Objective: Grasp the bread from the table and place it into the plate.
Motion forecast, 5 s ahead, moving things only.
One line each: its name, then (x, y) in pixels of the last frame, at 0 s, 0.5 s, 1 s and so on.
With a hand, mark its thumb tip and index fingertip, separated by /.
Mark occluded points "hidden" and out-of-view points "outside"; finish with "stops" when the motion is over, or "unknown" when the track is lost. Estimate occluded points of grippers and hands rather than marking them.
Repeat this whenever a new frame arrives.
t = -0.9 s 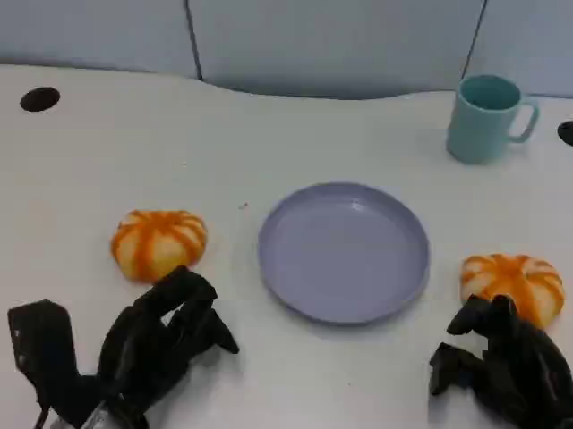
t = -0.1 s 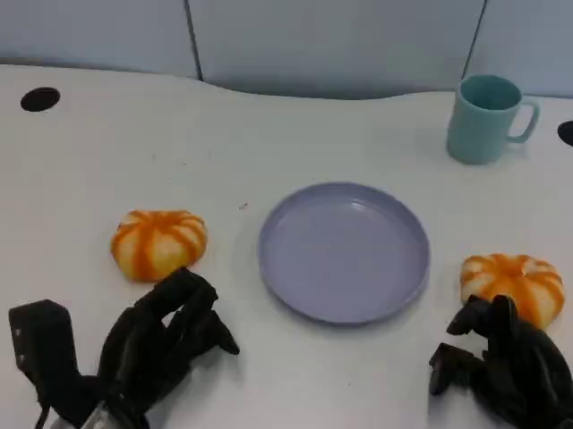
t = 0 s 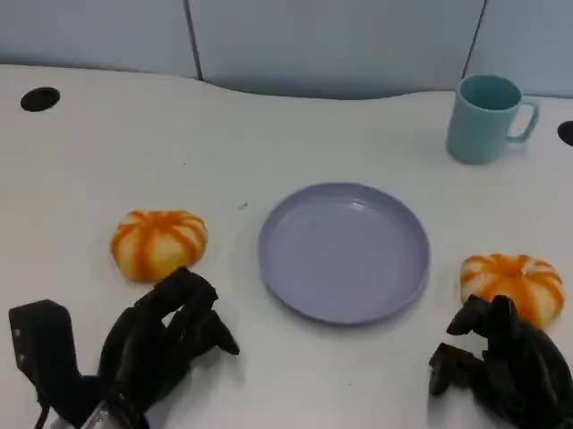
orange striped bread roll: (158, 246) (158, 246) (158, 246) (158, 246) (158, 246) (160, 246) (161, 246) (162, 246) (161, 246) (161, 247) (166, 218)
left black robot hand: (236, 351)/(216, 297) (231, 331)/(223, 280) (225, 310)/(228, 252) (203, 299)/(216, 220) (169, 293)/(196, 192) (169, 291)/(191, 197) (177, 289)/(190, 210) (185, 288)/(189, 223) (177, 283)/(188, 226) (173, 280)/(189, 231) (181, 248)/(191, 205)
right black robot hand: (434, 393)/(449, 331) (434, 392)/(449, 331) (432, 390)/(447, 329) (429, 390)/(443, 328) (425, 391)/(439, 329) (426, 397)/(441, 334) (428, 403)/(443, 340) (431, 409)/(446, 346) (433, 415)/(450, 351) (434, 419)/(451, 355) (428, 407)/(444, 344)

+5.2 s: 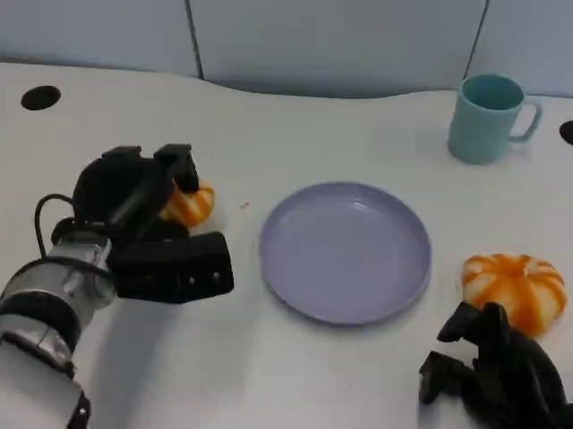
orange striped bread roll: (168, 201) (220, 164) (301, 169) (339, 222) (337, 238) (335, 255) (333, 272) (331, 267) stops
left black robot hand: (185, 231)/(192, 189) (234, 199)/(240, 156) (303, 201)/(320, 161) (328, 247)/(361, 215) (336, 250)/(366, 198) (344, 253)/(371, 181) (352, 256)/(376, 164) (309, 229)/(329, 146) (273, 248)/(277, 176) (258, 298)/(233, 237) (240, 358)/(217, 302)

